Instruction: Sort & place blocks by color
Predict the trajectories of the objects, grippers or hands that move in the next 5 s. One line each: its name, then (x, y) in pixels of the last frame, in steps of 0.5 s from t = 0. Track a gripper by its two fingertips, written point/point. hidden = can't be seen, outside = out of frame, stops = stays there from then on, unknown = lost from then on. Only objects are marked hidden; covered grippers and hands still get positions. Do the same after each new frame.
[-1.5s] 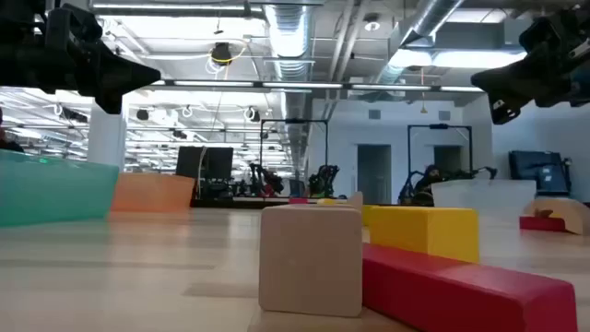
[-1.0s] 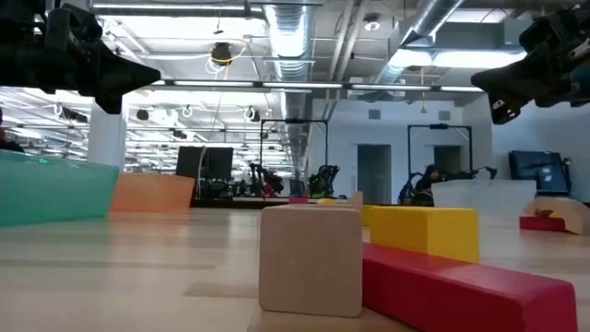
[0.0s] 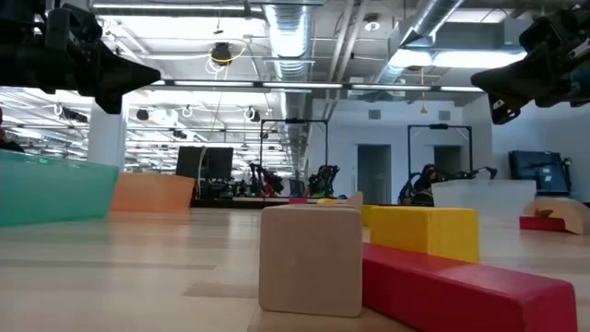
wooden arch block: (560, 216) (560, 216) (560, 216) (560, 216) (560, 216) (560, 216) (560, 216) (560, 216) (560, 216) (560, 216) (467, 125)
robot's left gripper: (160, 80)/(160, 80) (161, 80)/(161, 80) (157, 73)/(157, 73) (152, 18)/(152, 18) outside (226, 35)/(226, 35) (247, 56)/(250, 52) (249, 57)/(261, 49) (247, 60)/(260, 52) stops
robot's right gripper: (471, 84)/(469, 87) (471, 85)/(469, 87) (471, 85)/(469, 87) (470, 84)/(468, 86) (469, 11)/(468, 14) outside/(413, 3) (450, 84)/(460, 97) (524, 153)/(550, 155) (545, 203)/(574, 199) (551, 211)/(567, 209) (458, 120)/(468, 125)

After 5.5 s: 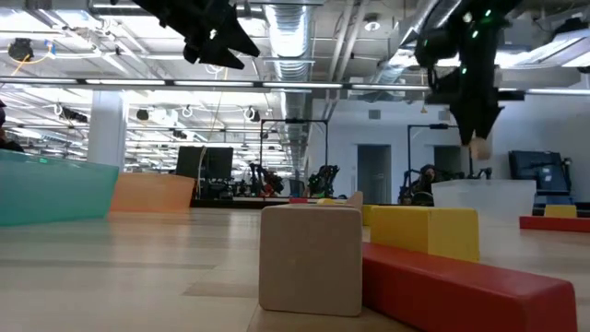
wooden arch block: (479, 147) (471, 176) hidden hidden hidden hidden hidden hidden hidden hidden hidden
flat red block: (557, 224) (557, 224) (557, 224) (557, 224) (557, 224) (557, 224) (557, 224) (403, 100) (361, 122) (335, 141) (333, 144)
robot's left gripper: (243, 69)/(257, 58) (225, 92)/(241, 81) (224, 93)/(241, 81) (228, 92)/(241, 80) (234, 86)/(246, 72) (242, 76)/(254, 60) (241, 79)/(253, 60) (260, 87)/(272, 44) (297, 140)/(315, 96) (316, 164)/(336, 124) (323, 151)/(332, 133)
robot's right gripper: (465, 147)/(475, 146) (467, 185)/(478, 183) (460, 173)/(481, 169) (447, 127)/(466, 132) (525, 147)/(530, 154) (563, 209)/(564, 202) (567, 231)/(563, 227) (396, 92)/(398, 97) (358, 123)/(359, 125) (335, 141)/(336, 143) (333, 143)/(334, 145)

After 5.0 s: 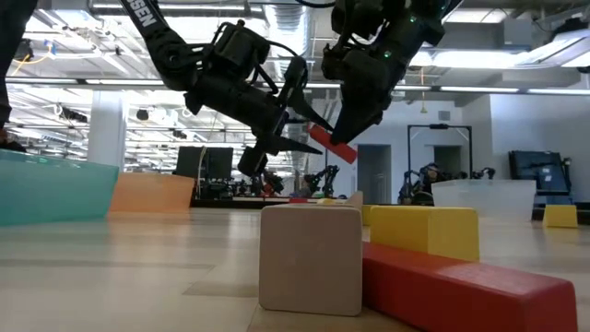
flat red block: (333, 144) (333, 146) (287, 146) (192, 132) (151, 163) hidden hidden hidden hidden hidden hidden
robot's left gripper: (323, 151)/(332, 133) (327, 144)/(329, 139) (289, 147)/(292, 144) (185, 119)/(188, 119) (149, 141)/(154, 142) (144, 140)/(160, 145) (222, 124)/(229, 113) (251, 118)/(251, 105) (259, 106)/(257, 92) stops
robot's right gripper: (333, 143)/(334, 145) (334, 143)/(335, 146) (366, 124)/(367, 134) (360, 116)/(364, 127) (347, 111)/(354, 124) (346, 111)/(354, 124) (403, 124)/(415, 137) outside outside outside outside

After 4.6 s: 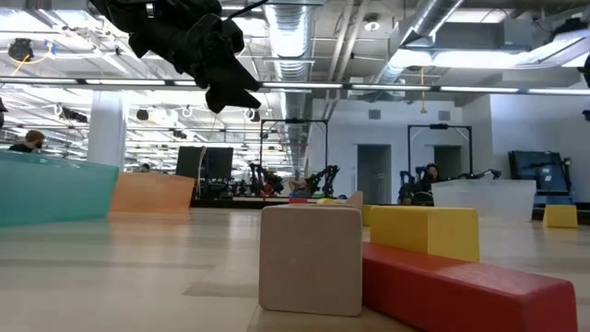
long yellow block: hidden hidden (525, 52) hidden hidden hidden hidden hidden hidden (59, 105) (21, 145)
robot's left gripper: (259, 105)/(258, 90) (259, 106)/(258, 90) (269, 88)/(268, 69) (291, 44)/(290, 27) outside outside outside outside outside (70, 122)/(78, 117) (42, 158)/(53, 155)
robot's right gripper: outside outside outside outside/(420, 7) outside outside outside outside outside outside/(271, 36) (284, 22)/(284, 63)

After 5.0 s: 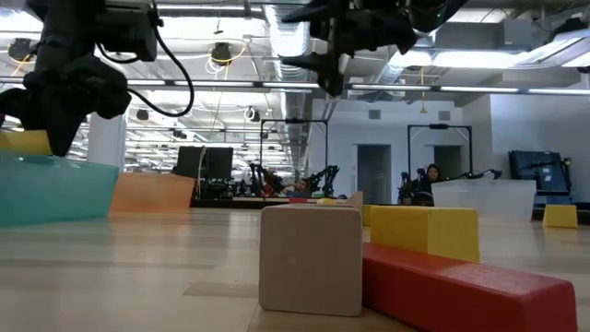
long yellow block: (21, 145) (28, 171) (34, 196) (37, 207) stops
small yellow block: (371, 215) (371, 215) (371, 215) (371, 215) (371, 215) (373, 210) (383, 190) hidden hidden hidden hidden
wooden triangle block: (352, 205) (352, 205) (352, 205) (352, 205) (352, 205) (347, 204) (325, 203) (318, 203) (318, 203) (317, 204) (322, 192)
robot's left gripper: (42, 158)/(53, 155) (49, 141)/(85, 128) (264, 71)/(262, 36) (345, 157)/(332, 156) (377, 194)/(368, 200) (359, 206)/(350, 210) (375, 194)/(368, 197) (361, 152)/(363, 148) (327, 156)/(329, 151) (316, 188)/(333, 186) (315, 218)/(338, 221)
robot's right gripper: (284, 22)/(284, 63) (325, 33)/(326, 71) (383, 40)/(382, 74) (414, 51)/(424, 82) (431, 49)/(441, 81) (433, 55)/(442, 84) (432, 56)/(440, 85) (432, 59)/(442, 85) (438, 9)/(451, 34) (446, 31)/(459, 54) (444, 34)/(457, 57)

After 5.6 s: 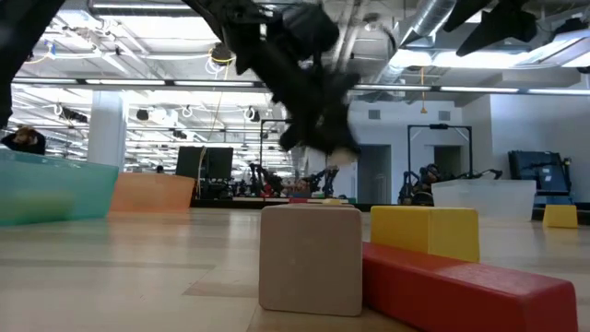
wooden triangle block: (341, 155) (421, 124) (448, 148) hidden hidden (421, 204) (391, 205) (371, 206) stops
robot's left gripper: (351, 158)/(359, 153) (429, 113)/(437, 104) (457, 139)/(466, 133) (462, 159)/(470, 156) (471, 143)/(479, 143) (474, 143)/(487, 145) (442, 121)/(455, 122) (368, 173)/(371, 174) (386, 198)/(382, 206) (373, 211)/(373, 217) (369, 213)/(371, 215)
robot's right gripper: (444, 30)/(457, 55) outside/(430, 15) outside/(433, 5) outside/(424, 3) outside/(424, 3) outside/(419, 3) outside outside outside outside outside

